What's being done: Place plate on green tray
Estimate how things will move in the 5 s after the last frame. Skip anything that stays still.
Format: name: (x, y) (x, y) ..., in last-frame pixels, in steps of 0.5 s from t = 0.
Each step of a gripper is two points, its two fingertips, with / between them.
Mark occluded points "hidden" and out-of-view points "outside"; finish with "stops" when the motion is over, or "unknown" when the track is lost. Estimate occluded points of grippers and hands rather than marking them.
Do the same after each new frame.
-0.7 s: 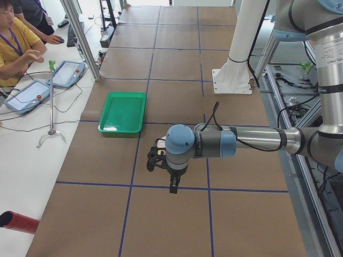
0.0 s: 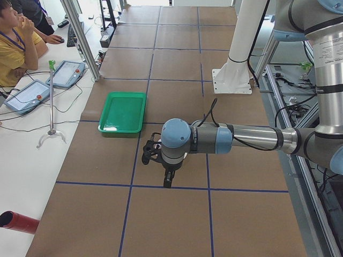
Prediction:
white round plate: (171, 150) (171, 150) (171, 150) (171, 150) (171, 150) (166, 136) (161, 120) (147, 107) (126, 104) (123, 109) (123, 112)
robot gripper: (167, 188)/(168, 184) (165, 181)/(166, 177) (164, 174)/(165, 171) (168, 175)/(169, 171) (168, 171)/(169, 168) (160, 156)/(161, 154) (152, 140)/(153, 138) (135, 126)/(136, 124) (115, 119)/(116, 117) (114, 123)/(115, 120) (117, 125)/(118, 123)

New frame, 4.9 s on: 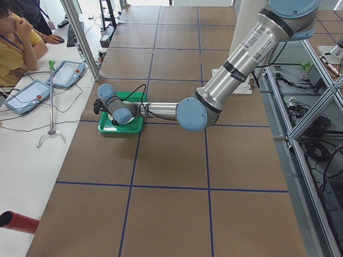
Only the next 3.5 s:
robot gripper: (115, 125)/(116, 123) (125, 126)/(125, 123) (136, 129)/(134, 126) (150, 155)/(149, 151) (164, 180)/(164, 176) (168, 189)/(170, 185) stops

